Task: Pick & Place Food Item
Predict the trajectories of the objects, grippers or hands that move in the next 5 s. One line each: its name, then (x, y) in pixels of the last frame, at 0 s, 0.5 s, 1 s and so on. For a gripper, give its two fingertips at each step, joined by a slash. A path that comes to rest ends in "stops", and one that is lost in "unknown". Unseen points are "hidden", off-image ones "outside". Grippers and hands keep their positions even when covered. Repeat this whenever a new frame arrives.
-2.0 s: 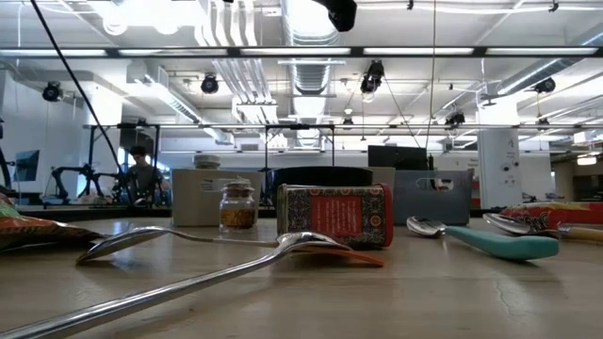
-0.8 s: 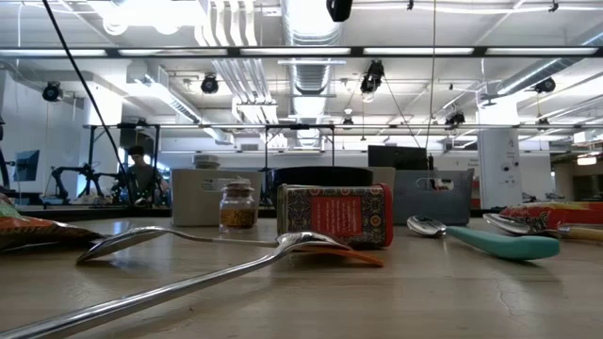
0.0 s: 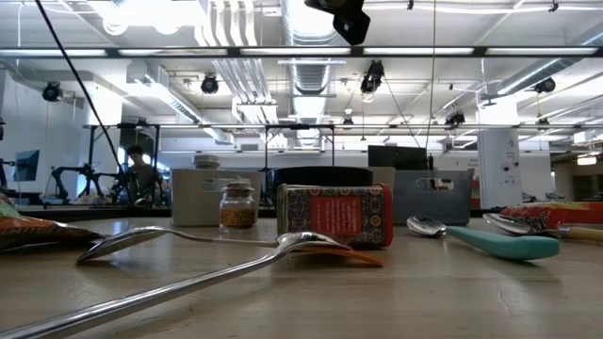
spice bottle with white cap: (331, 1) (336, 3) (340, 3) (346, 4) (344, 3) (314, 17) (283, 32) (251, 53) (210, 99) (203, 140) (203, 159)
robot's left gripper: outside outside (308, 10)/outside (314, 2)/outside outside outside (303, 5)/outside (239, 50)/(254, 29) (202, 94)/(220, 89) (202, 139)/(219, 137) (204, 154)/(221, 149)
robot's right gripper: outside outside/(309, 7) outside/(313, 7) outside/(317, 5) outside/(315, 3) outside/(309, 9) outside/(309, 18) outside/(311, 20) outside/(312, 19) outside/(312, 18) outside/(313, 14)

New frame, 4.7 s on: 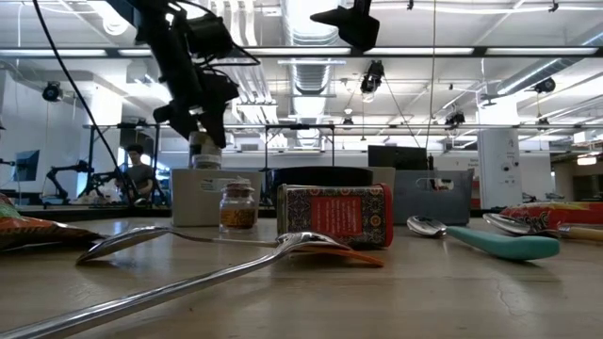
spice bottle with white cap: (204, 156) (202, 159) (198, 169) (192, 184) stops
robot's left gripper: (204, 149)/(221, 146) (206, 154)/(222, 148) (199, 163)/(216, 156) (198, 172)/(216, 165) (192, 175)/(217, 166) (193, 168)/(219, 158) (184, 124)/(204, 110) (135, 85)/(136, 60) (43, 111)/(16, 88) outside outside

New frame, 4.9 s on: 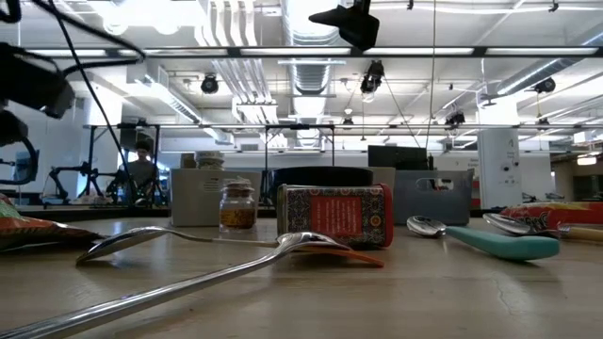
gold spoon with green handle: hidden hidden hidden hidden (160, 36) (213, 21) (221, 26) (217, 20) (214, 17) (217, 23) (241, 56)
robot's left gripper: outside outside outside (22, 155)/(22, 155) (187, 49)/(187, 49) (224, 26)/(224, 25) (231, 30)/(231, 30) (225, 20)/(225, 20) (224, 20)/(224, 20) (233, 32)/(235, 22) (245, 46)/(250, 20)
robot's right gripper: outside/(311, 17) outside/(311, 17) outside/(312, 18) outside/(306, 10) outside/(303, 9) (329, 3)/(304, 28) (316, 16)/(283, 39) (305, 45)/(278, 58) (285, 47)/(284, 47) (284, 46)/(284, 46) (300, 57)/(300, 58)

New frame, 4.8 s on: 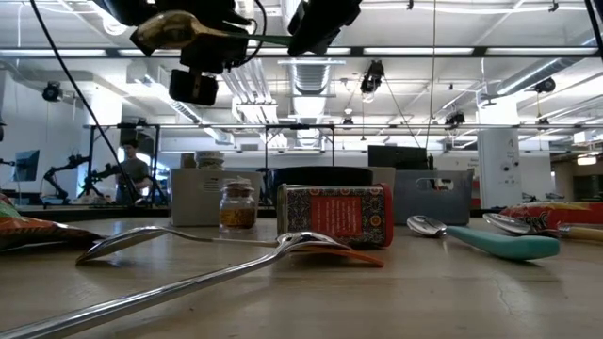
gold spoon with green handle: (222, 34) (269, 89) (289, 118) (309, 147) (325, 173) (326, 185) (328, 203) hidden hidden hidden hidden
robot's left gripper: (241, 47)/(246, 22) (238, 24)/outside (220, 35)/(224, 11) stops
robot's right gripper: (295, 52)/(294, 53) (323, 85)/(323, 85) (359, 113)/(360, 113) (358, 146)/(358, 146) (356, 167)/(356, 167) (355, 178)/(355, 178) (353, 192)/(353, 192) (352, 192)/(354, 193) (348, 191)/(357, 194) (339, 172)/(351, 177) (407, 129)/(415, 134)

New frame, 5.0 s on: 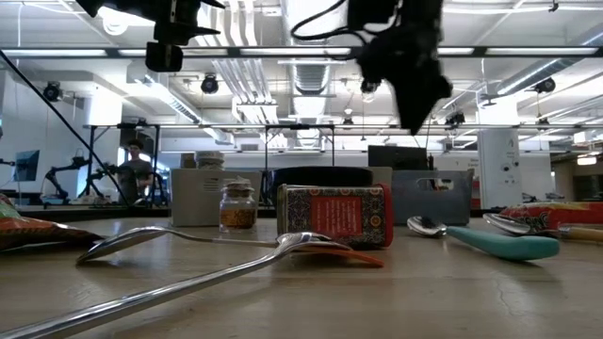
red noodle packet: (558, 216) (558, 216) (558, 216) (558, 216) (559, 212) (560, 209) (555, 191) (538, 148) (521, 105) (477, 73) (447, 88)
robot's right gripper: (407, 129)/(415, 134) (511, 102)/(503, 113) (601, 150)/(570, 155) (582, 208)/(553, 199) (563, 234)/(540, 221) (554, 223)/(553, 223) (545, 166)/(545, 166) (512, 101)/(512, 101) (493, 51)/(493, 51) (459, 27)/(459, 27) (430, 45)/(430, 45)

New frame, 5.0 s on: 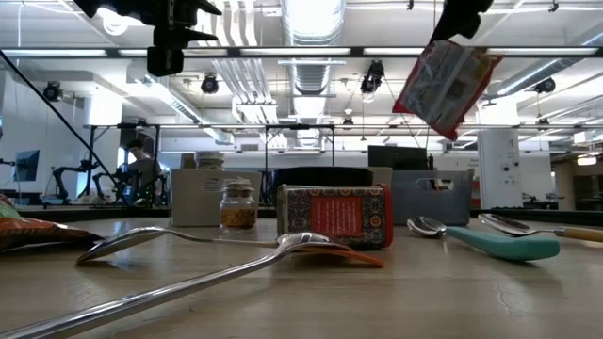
red noodle packet: (447, 88) (441, 124) (436, 155) (435, 172) (437, 176) (437, 176) (438, 175) (437, 178) stops
robot's right gripper: (430, 45)/(430, 45) (419, 94)/(419, 94) (415, 117)/(415, 117) (414, 137)/(414, 137) (417, 143)/(417, 143) (416, 142)/(416, 142) (415, 139)/(415, 139) (413, 136)/(413, 136) (413, 131)/(412, 142) (411, 122)/(413, 139) (421, 68)/(433, 85)

